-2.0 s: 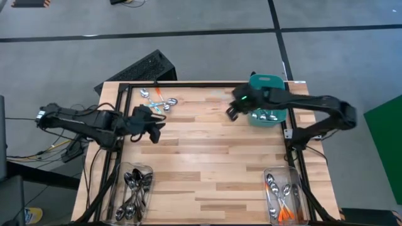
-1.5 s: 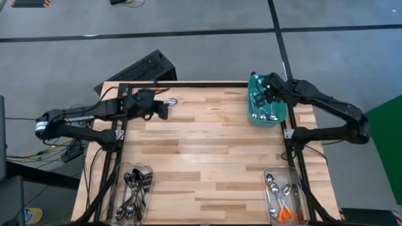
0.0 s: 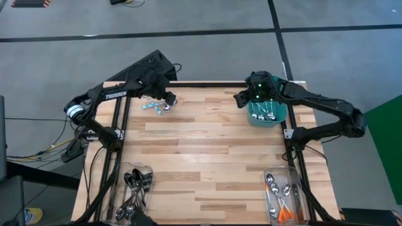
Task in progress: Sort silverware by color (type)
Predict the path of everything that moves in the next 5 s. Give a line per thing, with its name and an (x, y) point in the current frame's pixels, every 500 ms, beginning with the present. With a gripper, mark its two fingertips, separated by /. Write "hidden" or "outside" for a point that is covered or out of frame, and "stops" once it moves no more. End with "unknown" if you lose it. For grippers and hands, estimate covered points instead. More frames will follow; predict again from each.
orange-handled spoon: (163, 100) (163, 100) (163, 100) hidden hidden hidden hidden hidden (203, 101) (208, 104) (212, 106)
robot's left gripper: (170, 95)/(175, 98) (163, 95)/(169, 95) (167, 90)/(173, 92) (166, 106)/(170, 110) (164, 107)/(168, 111) (171, 107)/(172, 107) (180, 99)/(180, 99) (198, 91)/(198, 91) (200, 99)/(200, 99) (200, 99)/(200, 99) (201, 102)/(201, 102)
robot's right gripper: (233, 96)/(240, 93) (234, 95)/(241, 92) (234, 94)/(241, 91) (230, 100)/(236, 98) (228, 102)/(235, 100) (228, 102)/(235, 100) (227, 103)/(233, 100) (213, 97)/(216, 91) (210, 102)/(212, 95) (212, 97)/(214, 90) (208, 107)/(209, 101)

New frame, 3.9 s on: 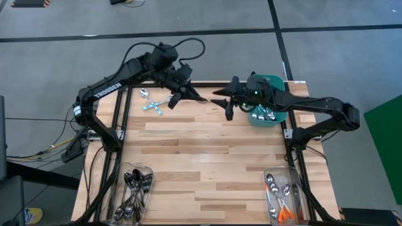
orange-handled spoon: (202, 101) (207, 103) (211, 105) (216, 107) (258, 128) (284, 171) (283, 198) (279, 199) stops
robot's left gripper: (200, 98)/(200, 98) (200, 98)/(200, 98) (201, 101)/(201, 101) (202, 95)/(202, 96) (196, 72)/(199, 77) (193, 72)/(197, 77) (186, 67)/(191, 71) (178, 83)/(182, 86) (164, 98)/(168, 101) (158, 99)/(162, 102) (159, 100)/(163, 104)
robot's right gripper: (210, 100)/(213, 92) (212, 97)/(213, 91) (208, 108)/(209, 101) (212, 107)/(213, 107) (250, 129)/(250, 129) (279, 171)/(279, 171) (283, 195)/(285, 193) (267, 182)/(273, 178) (252, 151)/(256, 148) (243, 141)/(247, 138) (242, 141)/(246, 138)

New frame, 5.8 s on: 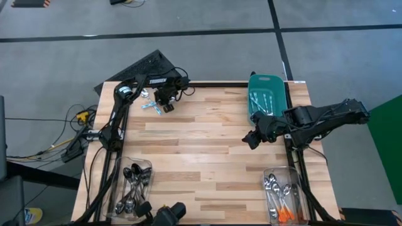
blue-handled spoon: (159, 102) (161, 99) (182, 93) (206, 95) (221, 98) (227, 95) (243, 92) (260, 101) (268, 104) stops
robot's left gripper: (155, 102)/(156, 104) (155, 102)/(155, 102) (176, 96)/(176, 96) (206, 104)/(206, 104) (220, 102)/(220, 102) (219, 101)/(219, 102) (192, 82)/(195, 85) (172, 78)/(176, 80) (163, 83)/(169, 85) (152, 91)/(159, 90) (147, 100)/(155, 100)
robot's right gripper: (242, 141)/(246, 138) (242, 141)/(246, 138) (241, 133)/(245, 130) (230, 102)/(234, 100) (220, 100)/(223, 95) (218, 96)/(219, 96) (246, 89)/(247, 89) (268, 97)/(270, 96) (265, 97)/(276, 95) (261, 95)/(271, 93) (258, 98)/(268, 96)

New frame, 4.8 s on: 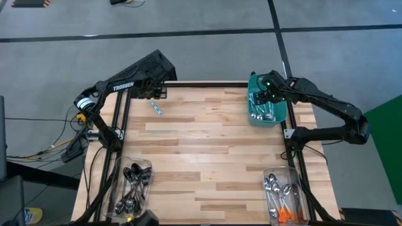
blue-handled spoon: (151, 101) hidden hidden hidden hidden (203, 80) (206, 82) (209, 85) (209, 89) (210, 92) (231, 83)
robot's left gripper: (147, 96)/(154, 96) (151, 104)/(158, 102) (154, 114)/(160, 110) (153, 114)/(158, 110) (156, 113)/(157, 113) (180, 99)/(181, 99) (203, 103)/(203, 104) (205, 102)/(205, 104) (205, 105)/(204, 106) (205, 106)/(204, 108) (202, 96)/(202, 97)
robot's right gripper: (258, 98)/(269, 96) (257, 100)/(267, 97) (252, 106)/(262, 102) (251, 107)/(261, 104) (250, 109)/(259, 105) (232, 109)/(239, 105) (222, 92)/(225, 86) (213, 96)/(215, 88) (208, 93)/(210, 85) (203, 92)/(204, 89) (221, 83)/(222, 83)

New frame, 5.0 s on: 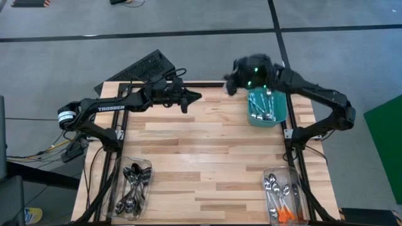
blue-handled spoon: (231, 83) (258, 94) (260, 100) stops
robot's left gripper: (202, 96)/(202, 97) (196, 94)/(196, 95) (193, 89)/(193, 89) (175, 79)/(176, 80) (165, 77)/(166, 78) (162, 96)/(162, 96) (164, 106)/(164, 106) (159, 114)/(159, 114) (158, 117)/(158, 117) (155, 128)/(155, 128) (154, 125)/(154, 125)
robot's right gripper: (221, 83)/(222, 83) (265, 86)/(267, 86) (263, 99)/(268, 97) (243, 79)/(248, 75) (241, 103)/(241, 102) (252, 112)/(252, 112) (250, 123)/(250, 123) (267, 126)/(266, 126) (257, 137)/(257, 137) (256, 136)/(256, 135) (256, 140)/(256, 139)

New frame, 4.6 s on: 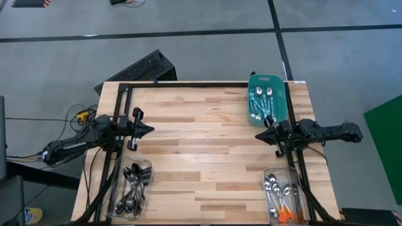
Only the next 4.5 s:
robot's right gripper: (255, 136)/(255, 136) (256, 140)/(256, 140) (258, 144)/(258, 144) (258, 144)/(257, 144) (255, 141)/(255, 139) (254, 143)/(253, 141) stops

